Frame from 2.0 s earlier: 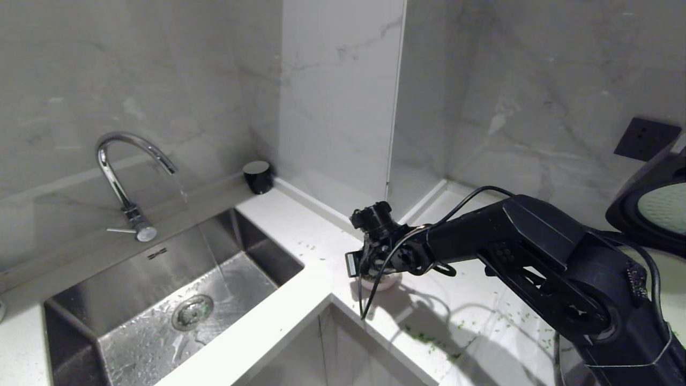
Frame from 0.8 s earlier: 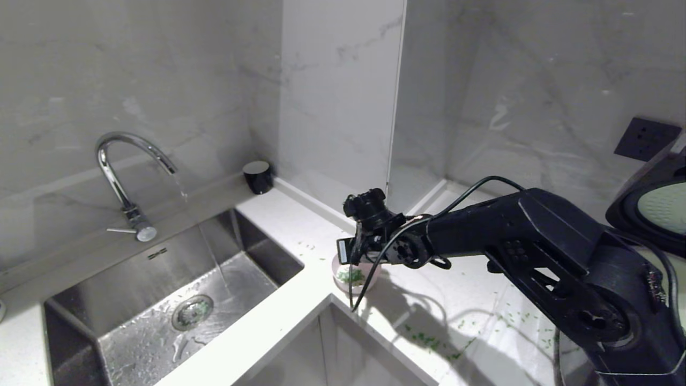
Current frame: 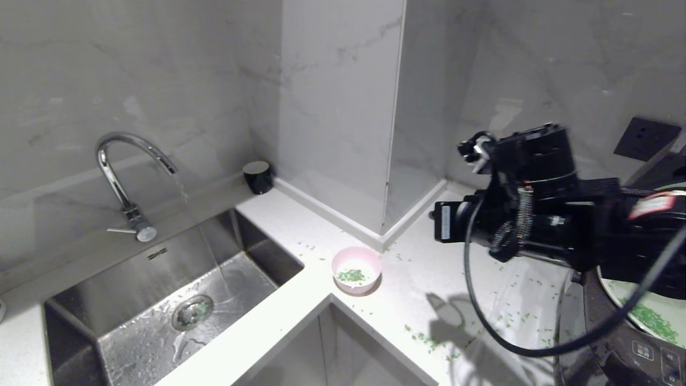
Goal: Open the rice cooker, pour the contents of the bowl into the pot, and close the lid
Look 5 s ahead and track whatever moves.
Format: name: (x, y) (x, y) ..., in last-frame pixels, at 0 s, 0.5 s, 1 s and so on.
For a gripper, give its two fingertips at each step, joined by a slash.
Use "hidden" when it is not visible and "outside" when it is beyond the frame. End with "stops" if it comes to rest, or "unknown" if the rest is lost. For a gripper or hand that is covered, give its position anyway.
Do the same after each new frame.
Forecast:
robot's left gripper: outside outside outside outside outside outside (12, 370)/(15, 371) (133, 250)/(135, 250) (260, 228)/(262, 228) (317, 236)/(319, 236) (319, 244)/(345, 245)
robot's right gripper: (433, 214)/(434, 214) (627, 180)/(628, 180) outside outside outside outside stops

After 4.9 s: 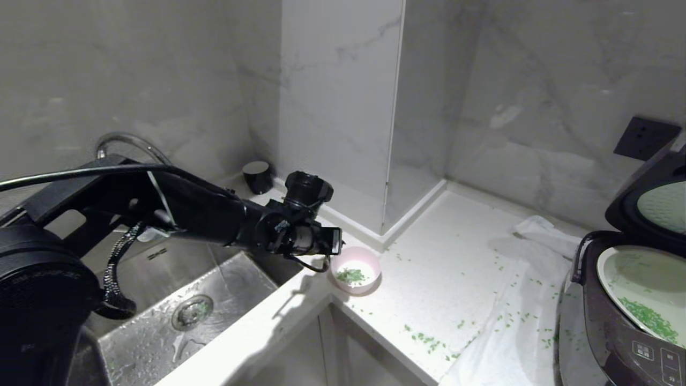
pink bowl: (356, 270) (356, 270) (356, 270) (356, 270) (361, 277) (362, 280) (355, 277) (327, 267) (292, 255) (249, 250) (220, 247)
robot's left gripper: (319, 241)/(340, 242) (318, 253)/(352, 255) (320, 265)/(357, 268) (323, 270)/(363, 275) (334, 275)/(351, 277) (341, 278)/(343, 278) (336, 274)/(338, 274) (317, 264)/(319, 264) (281, 255)/(283, 254) (225, 252)/(227, 251) (187, 259)/(189, 258)

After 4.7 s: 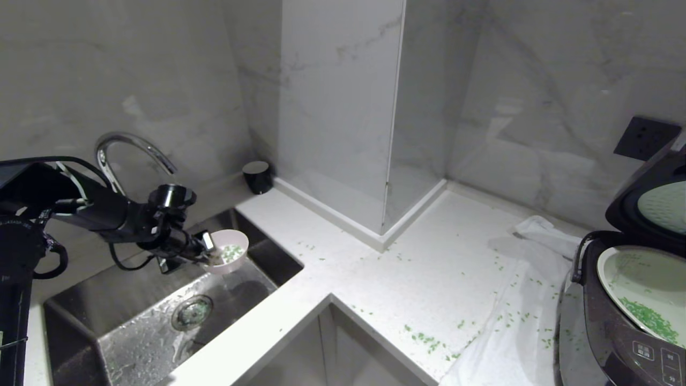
pink bowl: (226, 251) (215, 244) (203, 236) (195, 232) stops
robot's left gripper: (203, 259)/(206, 258) (178, 255)/(180, 253) (170, 246)/(172, 245) (175, 243)/(177, 241) stops

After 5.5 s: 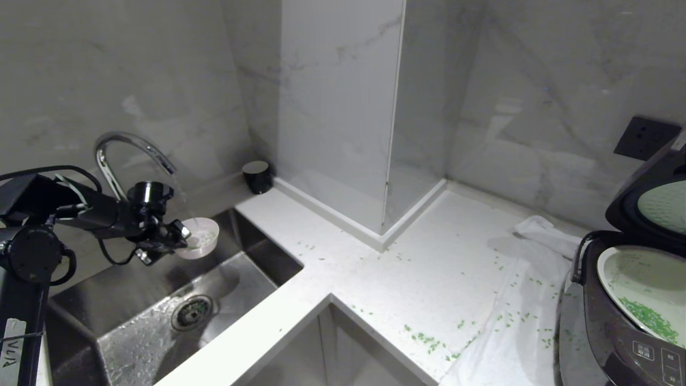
pink bowl: (196, 238) (196, 237) (195, 239) (217, 242) (239, 244) (276, 253) (309, 259) (333, 264) (345, 270) (349, 274) (349, 274)
robot's left gripper: (175, 248)/(177, 246) (174, 246)/(176, 245) (174, 248)/(176, 247) (196, 253)/(198, 251) (220, 252)/(222, 251) (257, 259)/(259, 258) (291, 261)/(293, 260) (314, 267)/(316, 266) (327, 274)/(329, 273) (327, 280)/(338, 275) (315, 283)/(343, 270)

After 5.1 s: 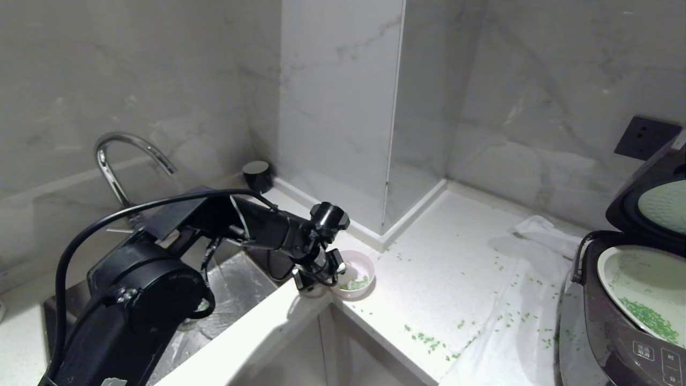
robot's left gripper: (312, 284)/(342, 270) (302, 279)/(338, 262) (290, 275)/(330, 255) (298, 269)/(321, 257) (278, 267)/(279, 267) (221, 272)/(223, 271) (184, 271)/(185, 270) (166, 259)/(167, 258) (147, 257)/(148, 256) (130, 250)/(132, 249) (122, 243)/(123, 242)

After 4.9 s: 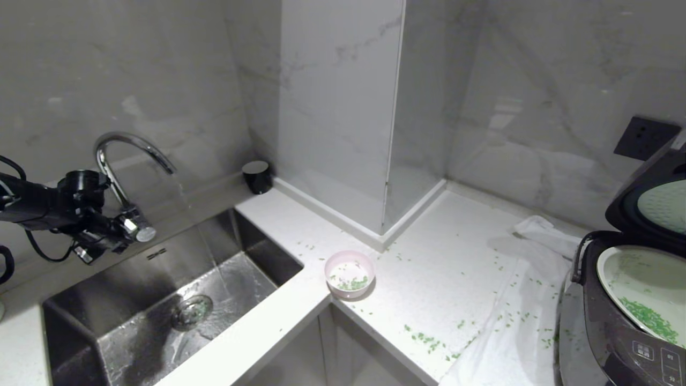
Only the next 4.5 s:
robot's left gripper: (124, 246)/(125, 245) (121, 233)/(122, 232) (115, 231)/(116, 230) (109, 228)/(110, 227) (112, 235)/(113, 234) (131, 244)/(133, 243) (162, 242)/(164, 241) (166, 256)/(168, 255) (140, 263)/(142, 263) (92, 262)/(95, 262)

